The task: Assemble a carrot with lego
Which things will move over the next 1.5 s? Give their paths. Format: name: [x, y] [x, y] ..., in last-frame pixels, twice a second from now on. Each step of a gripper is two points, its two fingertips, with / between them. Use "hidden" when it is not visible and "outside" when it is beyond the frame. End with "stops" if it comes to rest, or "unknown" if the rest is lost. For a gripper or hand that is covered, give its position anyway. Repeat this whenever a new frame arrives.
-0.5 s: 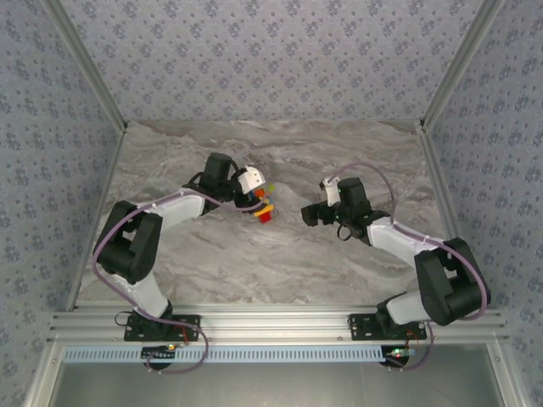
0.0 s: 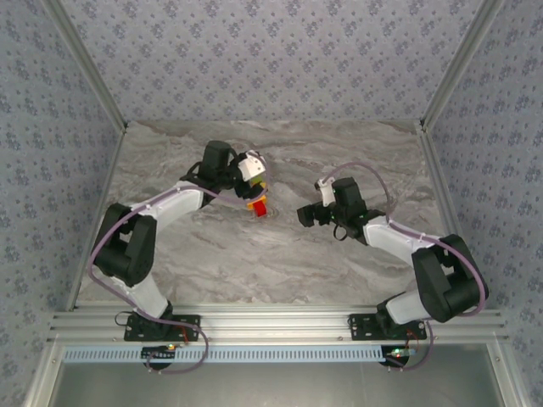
robot's left gripper: [258, 164]/[267, 184] [193, 177]/[220, 190] [162, 197]/[191, 200] [159, 196]/[187, 195]
robot's right gripper: [301, 210]/[326, 201] [356, 186]/[387, 189] [375, 193]/[405, 201] [368, 190]/[397, 194]

